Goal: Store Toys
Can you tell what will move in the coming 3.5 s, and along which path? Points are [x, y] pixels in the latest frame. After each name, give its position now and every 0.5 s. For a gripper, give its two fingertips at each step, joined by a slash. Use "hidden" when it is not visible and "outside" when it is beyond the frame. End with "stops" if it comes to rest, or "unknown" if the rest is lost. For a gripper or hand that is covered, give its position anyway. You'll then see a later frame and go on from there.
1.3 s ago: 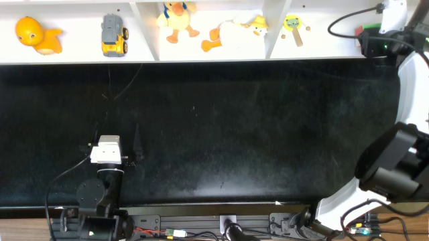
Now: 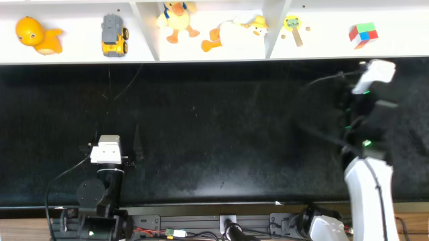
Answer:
robot's right gripper: [340, 76]/[378, 83] [317, 103]/[353, 112] [317, 113]/[352, 122] [305, 117]/[340, 122] [311, 116]/[347, 123] [299, 119]/[335, 120] [295, 120]/[331, 119] [295, 120]/[331, 119]

